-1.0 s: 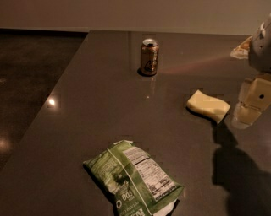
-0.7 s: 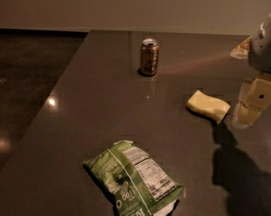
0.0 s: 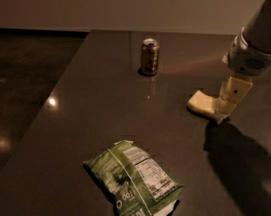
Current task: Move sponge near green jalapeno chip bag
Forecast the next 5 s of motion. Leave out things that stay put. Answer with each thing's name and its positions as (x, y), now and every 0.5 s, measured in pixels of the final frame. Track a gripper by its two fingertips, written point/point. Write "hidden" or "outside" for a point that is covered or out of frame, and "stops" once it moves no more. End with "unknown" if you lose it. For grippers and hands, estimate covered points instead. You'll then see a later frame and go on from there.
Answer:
yellow sponge: (208, 106) (208, 106) (208, 106) (208, 105) (207, 103) (195, 107) (182, 110) (172, 118) (162, 127) (162, 128) (163, 132)
robot gripper: (223, 60)/(217, 119) (219, 70)/(215, 122) (216, 79)/(216, 129) (213, 88)/(215, 122) (210, 97)/(213, 116) (196, 100)/(201, 119) (181, 103)/(189, 121) (169, 110)/(180, 129) (160, 117)/(174, 136) (156, 109)/(178, 141) (148, 95)/(191, 152)

